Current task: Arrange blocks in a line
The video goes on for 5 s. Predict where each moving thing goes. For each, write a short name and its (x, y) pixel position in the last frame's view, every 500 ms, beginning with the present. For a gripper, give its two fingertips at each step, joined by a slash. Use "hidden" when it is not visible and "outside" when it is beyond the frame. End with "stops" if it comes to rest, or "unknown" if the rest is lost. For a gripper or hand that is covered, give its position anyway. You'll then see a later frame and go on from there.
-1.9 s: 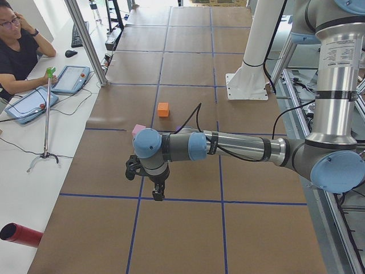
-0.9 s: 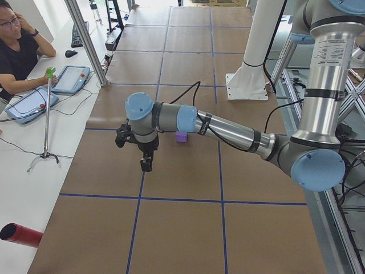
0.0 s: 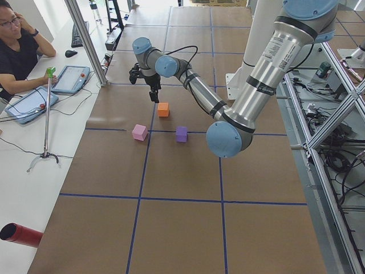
orange cube: (163, 110) (163, 110) (163, 110) (163, 110) (163, 109) (161, 105) (160, 102) (158, 100) (154, 107) (150, 114) (150, 120)
robot's left gripper: (157, 103)/(159, 90) (163, 108)/(165, 97) (161, 113)/(162, 102) (162, 114)/(162, 103) (164, 114)/(164, 103) (164, 116)/(164, 106) (162, 114)/(162, 107) (159, 99)/(160, 92) (156, 99)/(157, 92) (149, 119)/(152, 111) (150, 124)/(151, 116)

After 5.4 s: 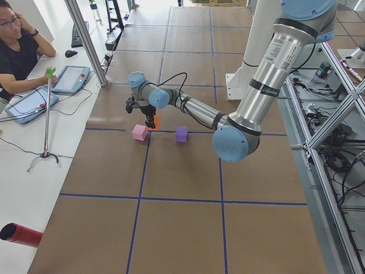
orange cube: (153, 123) (153, 128) (153, 133) (154, 134) stops
robot's left gripper: (153, 128)/(155, 120) (153, 134)/(155, 126) (153, 139)/(155, 131) (155, 139)/(156, 131) (157, 139)/(158, 131) (157, 141)/(159, 131) (157, 141)/(158, 129) (154, 135)/(156, 122) (147, 124)/(150, 111) (132, 148)/(141, 131) (159, 205)/(168, 184)

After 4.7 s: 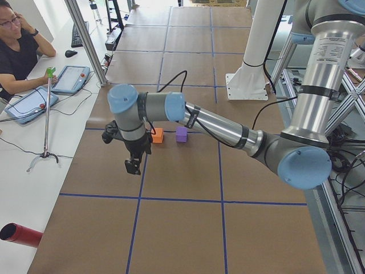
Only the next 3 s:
robot's left gripper: (139, 174)/(149, 155) (171, 220)/(178, 198) (172, 219)/(176, 196) (171, 217)/(174, 194) (168, 215)/(172, 193) (168, 215)/(171, 192) (170, 213)/(174, 191)

